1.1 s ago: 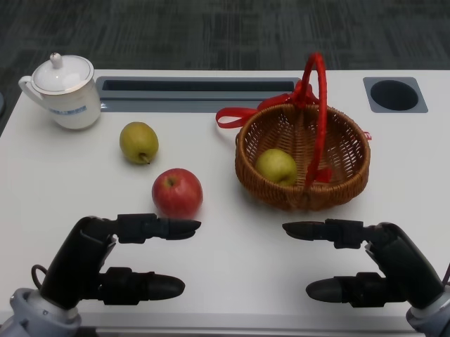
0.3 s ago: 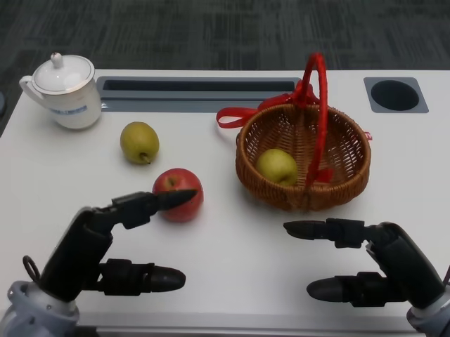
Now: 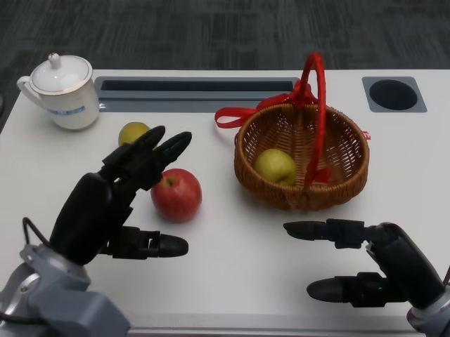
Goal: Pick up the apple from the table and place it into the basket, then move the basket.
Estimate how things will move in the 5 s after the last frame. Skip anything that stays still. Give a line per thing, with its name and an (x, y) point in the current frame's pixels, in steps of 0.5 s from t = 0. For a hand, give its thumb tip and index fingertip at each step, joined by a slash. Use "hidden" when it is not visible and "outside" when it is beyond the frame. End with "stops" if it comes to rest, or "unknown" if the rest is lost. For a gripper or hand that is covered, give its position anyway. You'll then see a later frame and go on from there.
red apple: (177, 194) (177, 194) (177, 194) (179, 194) (180, 183) (190, 151) (223, 123) (261, 118) (276, 133) (312, 154) (332, 158)
yellow-green pear: (276, 168) (276, 168) (276, 168) (276, 168) (276, 168) (276, 168) (276, 168) (276, 168) (276, 169) (285, 159) (286, 156)
left robot hand: (188, 246)/(191, 134) (195, 236)/(201, 136) (202, 239)/(205, 158) (199, 228)/(207, 167) (197, 215)/(207, 160) (207, 187)/(216, 127) (239, 162)/(249, 97) (276, 151)/(288, 89) (292, 157)/(301, 91) (285, 163)/(294, 70) (256, 186)/(267, 88)
right robot hand: (307, 289)/(283, 225) (310, 290)/(286, 225) (309, 289)/(285, 225) (310, 287)/(286, 225) (310, 286)/(285, 225) (310, 286)/(285, 227) (310, 288)/(285, 229) (310, 292)/(285, 233) (313, 295)/(288, 234) (329, 284)/(305, 223) (347, 259)/(322, 199)

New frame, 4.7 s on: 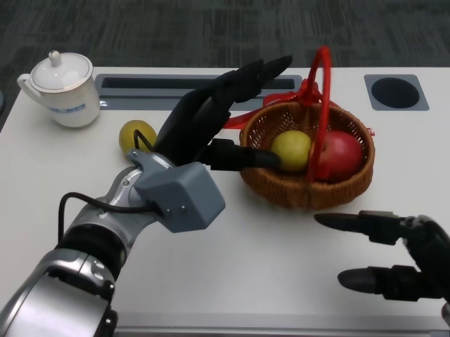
red apple: (336, 156) (329, 160) (324, 166) (325, 164) (322, 146) (326, 146) (327, 141) (334, 128) (378, 116) (400, 112) (409, 110)
wicker basket with red handle: (307, 149) (306, 150) (304, 151) (305, 148) (306, 139) (309, 135) (311, 131) (321, 123) (364, 109) (386, 102) (398, 97)
yellow-green pear: (292, 151) (283, 160) (276, 166) (277, 163) (278, 153) (282, 148) (283, 144) (293, 136) (337, 120) (358, 111) (369, 103)
left robot hand: (280, 161)/(292, 58) (241, 202)/(251, 107) (205, 237)/(214, 152) (196, 244)/(207, 163) (195, 245)/(206, 166) (196, 247)/(206, 170) (200, 246)/(209, 171) (201, 244)/(208, 171) (199, 246)/(206, 174) (193, 257)/(199, 185) (187, 268)/(193, 196)
right robot hand: (338, 278)/(314, 217) (352, 247)/(328, 187) (359, 218)/(330, 158) (349, 206)/(314, 157) (341, 206)/(307, 162) (331, 216)/(297, 183) (331, 198)/(304, 178) (340, 177)/(317, 163) (370, 160)/(347, 147) (386, 154)/(361, 137) (394, 152)/(364, 124)

